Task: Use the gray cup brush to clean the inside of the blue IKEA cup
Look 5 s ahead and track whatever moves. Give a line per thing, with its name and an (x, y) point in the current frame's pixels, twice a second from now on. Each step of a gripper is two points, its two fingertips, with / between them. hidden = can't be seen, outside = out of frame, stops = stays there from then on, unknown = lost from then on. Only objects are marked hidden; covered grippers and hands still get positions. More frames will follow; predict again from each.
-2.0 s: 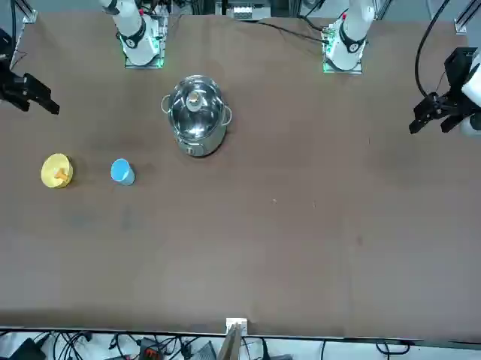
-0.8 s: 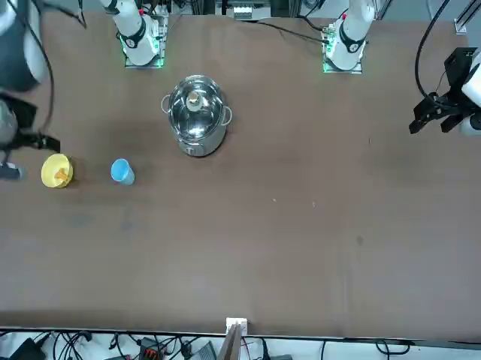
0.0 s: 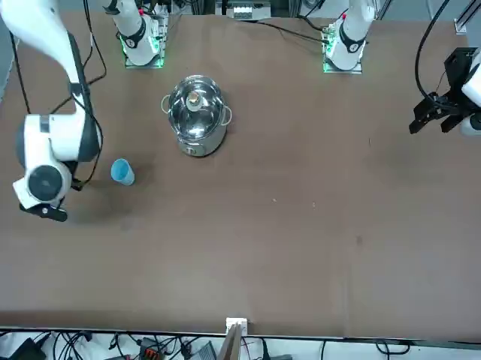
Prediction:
left gripper: (79, 190)/(81, 183) (59, 180)/(69, 174) (59, 179)/(68, 174) (59, 178)/(67, 174) (59, 178)/(66, 174) (59, 178)/(66, 174) stops

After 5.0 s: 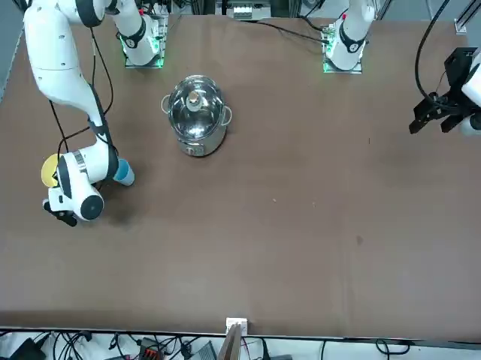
orange-handled cup brush: hidden hidden hidden hidden hidden hidden hidden hidden (95, 174) (115, 173) (119, 164)
left gripper: (56, 177)/(62, 174) (56, 177)/(62, 174) (57, 177)/(63, 174) (57, 177)/(63, 174) (56, 178)/(62, 175) (51, 184)/(57, 180) (52, 188)/(56, 183) (63, 183)/(66, 176) (88, 177)/(91, 170) (109, 171)/(111, 164) (115, 162)/(116, 155)

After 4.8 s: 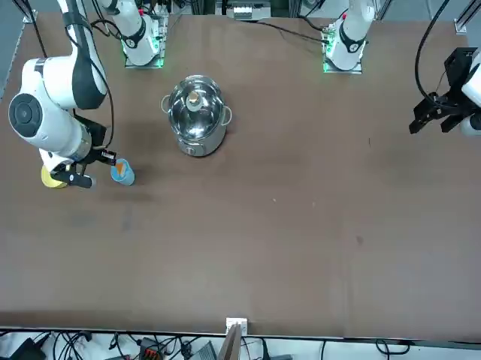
left gripper: (114, 164)/(116, 157) (115, 160)/(117, 153) (114, 163)/(116, 157) (113, 167)/(116, 160) (113, 169)/(116, 162) (115, 167)/(118, 161) (118, 165)/(120, 159) (116, 168)/(118, 162) (115, 177)/(117, 170) (121, 178)/(123, 171) (122, 175)/(124, 168)

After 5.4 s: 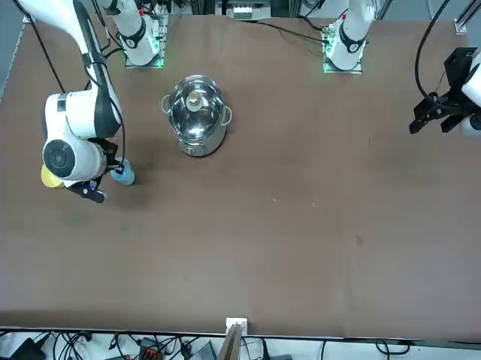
left gripper: (121, 173)/(123, 166) (112, 176)/(114, 169) (113, 181)/(115, 173) (117, 179)/(119, 172) (122, 175)/(124, 168) (113, 177)/(115, 170) (110, 185)/(113, 176) (117, 186)/(119, 178) (125, 185)/(126, 177) (117, 184)/(120, 176) (110, 188)/(112, 180)

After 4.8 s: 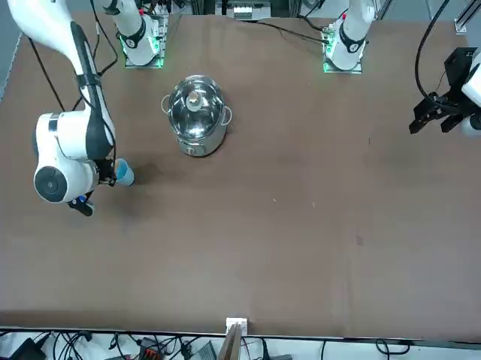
orange-handled cup brush: (114, 170) (110, 174) (90, 170) hidden hidden hidden hidden hidden hidden hidden hidden
left gripper: (112, 185)/(114, 177) (107, 191)/(110, 182) (86, 184)/(89, 175) (78, 183)/(81, 176) (70, 183)/(73, 177) (65, 182)/(68, 176) (63, 179)/(66, 174) (61, 177)/(64, 172) (60, 177)/(67, 170) (60, 178)/(71, 169) (75, 187)/(84, 184)

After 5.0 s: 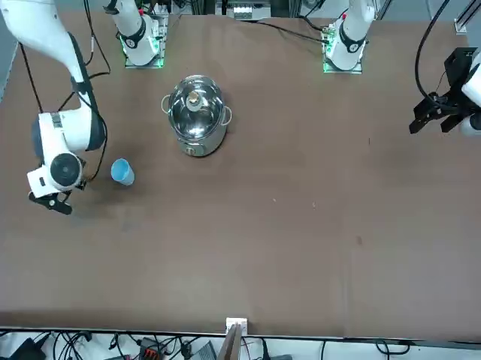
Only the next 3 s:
left gripper: (75, 187)/(84, 184) (69, 182)/(74, 176) (66, 176)/(67, 166) (61, 159)/(37, 155) (51, 148)/(19, 145) (51, 127)/(19, 124) (53, 114)/(22, 112)

